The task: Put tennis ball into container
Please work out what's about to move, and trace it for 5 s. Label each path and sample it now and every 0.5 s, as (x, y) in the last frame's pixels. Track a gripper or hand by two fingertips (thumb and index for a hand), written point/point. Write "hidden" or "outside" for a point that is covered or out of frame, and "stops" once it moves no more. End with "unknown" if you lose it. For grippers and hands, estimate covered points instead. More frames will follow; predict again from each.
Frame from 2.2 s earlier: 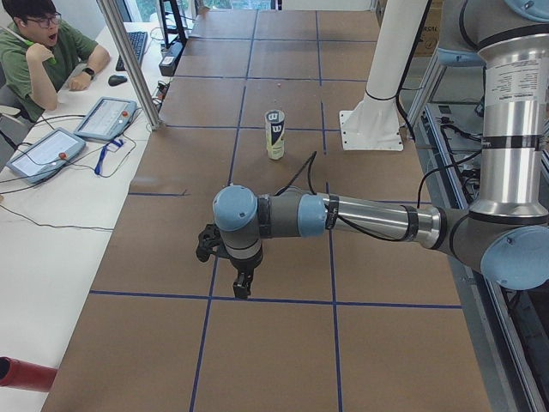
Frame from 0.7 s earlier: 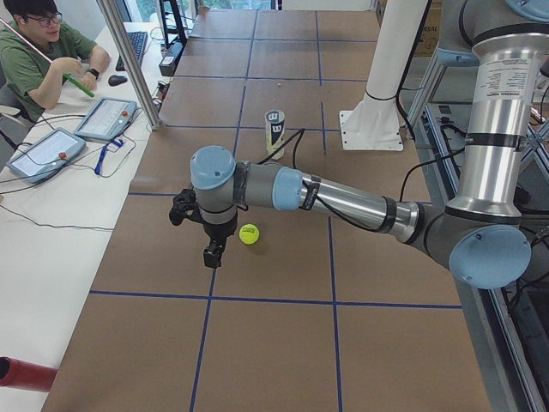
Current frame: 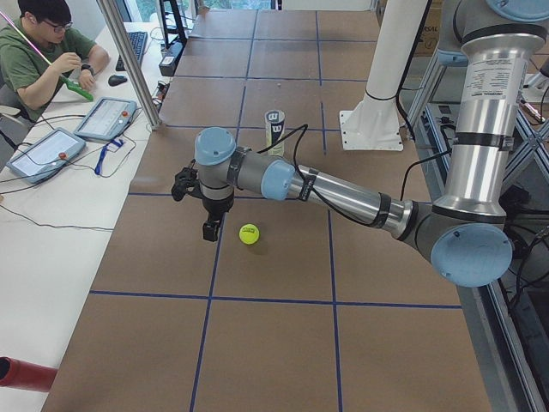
yellow tennis ball: (249, 233) (249, 233) (249, 233) (249, 233) (249, 233) (249, 233) (249, 233) (249, 233) (249, 233) (249, 229) (249, 220)
robot gripper: (209, 240)/(214, 233) (220, 238)/(224, 229) (231, 236)/(234, 226) (240, 236)/(242, 224) (243, 240)/(245, 228) (246, 244)/(248, 231) (247, 245)/(249, 233) (247, 247)/(249, 234) (248, 248)/(249, 235) (248, 243)/(250, 230) (249, 232)/(251, 219)
human hand on the left: (75, 60)/(81, 63) (78, 62)/(84, 65) (81, 64)/(86, 68) stops

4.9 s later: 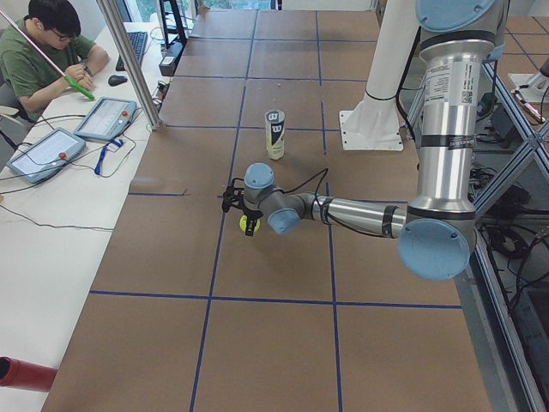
yellow tennis ball: (250, 224) (249, 205) (249, 184) (256, 157) (263, 129) (269, 113) (272, 115) (274, 118) hidden hidden hidden
robot gripper: (249, 236)/(250, 223) (249, 217)/(251, 204) (250, 196)/(252, 184) (259, 168)/(260, 156) (267, 139)/(268, 128) (273, 121)/(274, 110) (275, 120)/(276, 110) (273, 124)/(274, 114) (252, 145)/(253, 136) (230, 167)/(233, 159) (215, 202)/(219, 195)

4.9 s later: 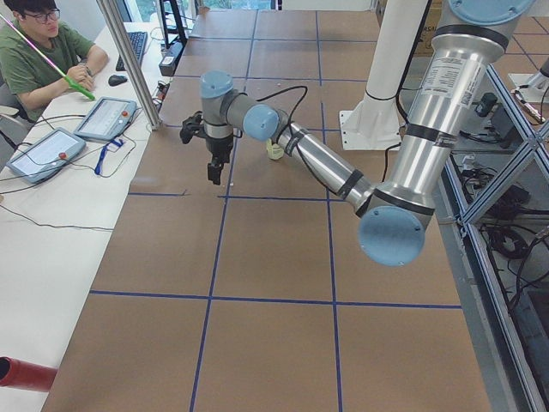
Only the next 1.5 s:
reacher stick with green handle: (53, 66) (51, 67) (46, 73) (41, 79)
robot gripper: (214, 184)/(217, 177) (221, 267)/(225, 260) (233, 288)/(237, 280) (246, 303)/(250, 294)
human hand on the left: (83, 69)/(89, 72) (62, 80)/(67, 86) (41, 72)/(46, 78) (21, 63)/(25, 68)
human hand on the right: (77, 81)/(81, 88) (75, 82)/(79, 89) (67, 80)/(71, 87) (59, 78)/(62, 85)

